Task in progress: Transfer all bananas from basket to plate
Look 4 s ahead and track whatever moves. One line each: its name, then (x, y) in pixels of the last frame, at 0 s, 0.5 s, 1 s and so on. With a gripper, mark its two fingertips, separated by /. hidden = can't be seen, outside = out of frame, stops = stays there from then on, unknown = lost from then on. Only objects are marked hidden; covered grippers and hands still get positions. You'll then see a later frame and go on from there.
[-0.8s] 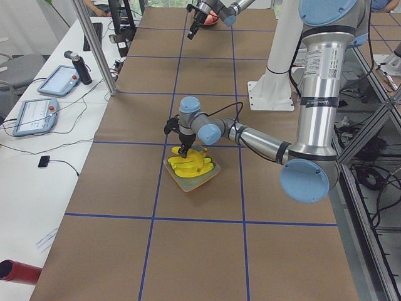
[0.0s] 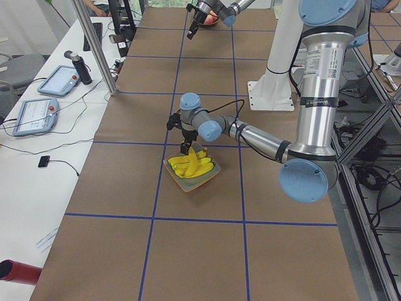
robot's left gripper: (187, 154)/(195, 141) (185, 142)/(192, 129) (175, 140)/(181, 126) (161, 142)/(167, 128) (153, 150)/(159, 135) (152, 161)/(161, 145) (155, 168)/(164, 152) (160, 171)/(168, 154) (160, 169)/(169, 153)
robot's right gripper: (188, 37)/(190, 38) (186, 33)/(188, 34) (183, 22)/(184, 21) (186, 13)/(186, 8) (191, 10)/(190, 4) stops

